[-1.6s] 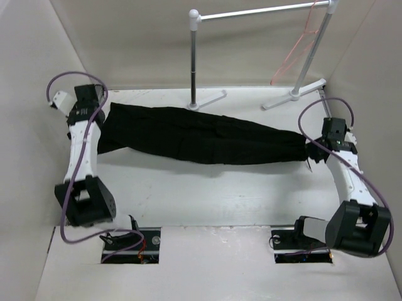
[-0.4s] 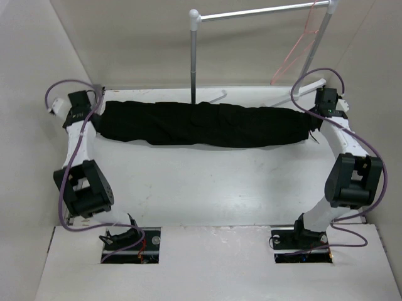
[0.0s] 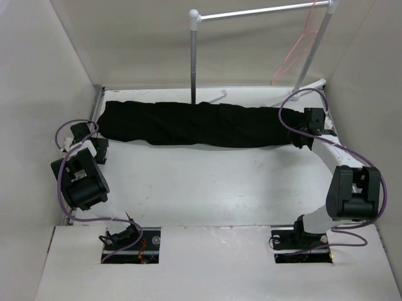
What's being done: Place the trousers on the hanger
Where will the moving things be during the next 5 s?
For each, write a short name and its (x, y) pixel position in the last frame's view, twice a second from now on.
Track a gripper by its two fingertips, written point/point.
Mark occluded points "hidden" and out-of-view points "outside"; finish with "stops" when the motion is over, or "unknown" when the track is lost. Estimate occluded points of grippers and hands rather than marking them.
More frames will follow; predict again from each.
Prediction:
black trousers: (203, 124) (203, 124) (203, 124) (203, 124) (206, 129) (206, 144) (203, 166) (203, 171) (203, 171) (203, 170) (206, 168)
robot's left gripper: (105, 158)/(107, 147) (106, 147)/(105, 133) (106, 135)/(105, 128) (106, 131)/(106, 129) (105, 132)/(105, 131) (93, 137)/(93, 135) (86, 180)/(90, 170) (98, 133)/(106, 120) (157, 150)/(168, 142) (148, 159)/(158, 150) (133, 175)/(140, 163)
robot's right gripper: (288, 136)/(290, 139) (283, 133)/(290, 142) (291, 136)/(299, 149) (297, 132)/(304, 145) (301, 135)/(301, 135) (316, 153)/(316, 153) (319, 174)/(320, 183) (328, 152)/(332, 163) (325, 157)/(334, 176) (315, 165)/(323, 183) (317, 169)/(317, 172)

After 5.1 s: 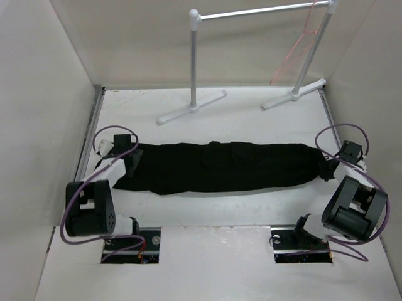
black trousers: (207, 167) (228, 161) (227, 159) (197, 154) (161, 158) (153, 160) (153, 160) (153, 160) (154, 159) (158, 165) (165, 173)
robot's left gripper: (133, 169)/(139, 157) (148, 158)/(158, 143) (123, 151)/(135, 134) (108, 147)/(119, 128) (75, 138)/(84, 115) (106, 159)/(118, 141) (160, 126)/(174, 118) (171, 113)/(187, 108) (183, 123)/(198, 121) (192, 128)/(196, 128) (205, 145)/(210, 145)
robot's right gripper: (319, 169)/(320, 172) (350, 144)/(351, 147) (303, 128)/(305, 131) (204, 102)/(207, 104) (112, 145)/(132, 148) (178, 106)/(180, 106) (239, 96)/(239, 96) (224, 150)/(236, 150) (197, 154)/(207, 154) (204, 161)/(204, 161) (217, 184)/(217, 184)

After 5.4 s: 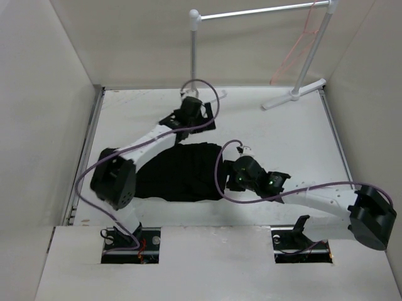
pink wire hanger: (298, 45) (298, 45) (298, 45) (298, 45) (298, 45) (298, 45) (298, 45) (297, 42) (290, 43) (267, 82) (247, 126)
robot's left gripper: (193, 128)/(214, 124) (191, 156)/(196, 154) (190, 182)/(195, 179) (191, 160)/(200, 155) (183, 161)/(190, 156) (186, 145)/(195, 141) (197, 142)/(200, 141) (188, 148)/(192, 148) (177, 144)/(188, 141) (189, 120)/(203, 116) (226, 122)/(240, 121)
robot's right gripper: (214, 182)/(225, 183) (212, 144)/(212, 144) (211, 152)/(211, 152) (215, 147)/(217, 148) (219, 181)/(222, 182) (248, 115)/(249, 115) (288, 53)/(299, 63) (283, 53)/(284, 54) (279, 50)/(279, 50) (263, 83)/(263, 83) (242, 139)/(242, 139)

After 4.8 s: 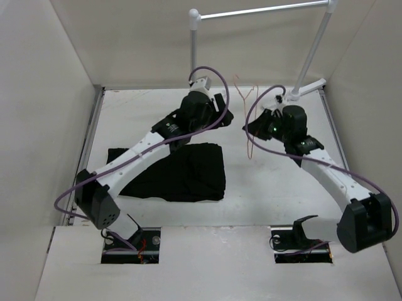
black trousers: (166, 173) (166, 173) (166, 173) (166, 173) (166, 173) (166, 173) (166, 173) (166, 173) (182, 167) (196, 161) (198, 159)
pink wire hanger: (249, 117) (246, 140) (250, 144) (249, 148) (236, 154) (227, 167) (224, 172) (220, 172) (206, 172) (196, 172) (199, 169)
robot's left gripper: (217, 118)/(232, 115) (234, 125)/(244, 124) (243, 124)/(249, 123) (247, 129)/(249, 128) (233, 137)/(235, 137) (215, 157)/(217, 156) (212, 160)/(214, 159) (210, 160)/(211, 159) (196, 159)/(198, 158) (177, 159)/(179, 158) (194, 155)/(196, 155)
robot's right gripper: (244, 126)/(244, 126) (239, 150)/(239, 150) (242, 153)/(242, 153) (244, 157)/(244, 157) (246, 159)/(252, 160) (232, 158)/(234, 159) (218, 167)/(227, 169) (215, 170)/(217, 171) (231, 154)/(231, 154) (248, 156)/(248, 156) (245, 152)/(249, 154)

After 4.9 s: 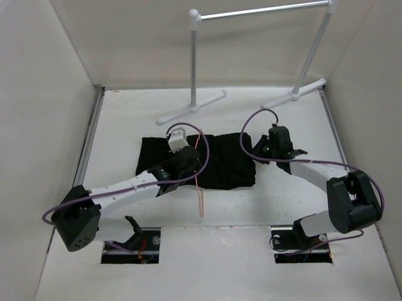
black trousers: (197, 161) (205, 154) (210, 141) (229, 138) (225, 135) (223, 132) (245, 102) (277, 79) stops
pink wire hanger: (198, 171) (203, 160) (215, 139) (227, 133) (225, 129) (234, 113) (255, 70) (286, 50) (295, 46) (292, 54) (292, 53)
robot's left gripper: (193, 156)/(195, 155) (200, 142)/(202, 142) (211, 119)/(213, 119) (223, 113)/(225, 113) (217, 107)/(241, 104) (204, 86)/(228, 81) (160, 101)/(181, 91) (164, 119)/(183, 108) (162, 125)/(181, 114) (159, 128)/(178, 116) (154, 130)/(172, 117)
robot's right gripper: (247, 155)/(247, 155) (244, 146)/(255, 150) (221, 150)/(230, 149) (211, 141)/(216, 141) (215, 135)/(215, 135) (224, 118)/(224, 118) (255, 63)/(255, 63) (284, 39)/(284, 39) (289, 42)/(289, 42) (285, 46)/(291, 56) (294, 45)/(305, 61)

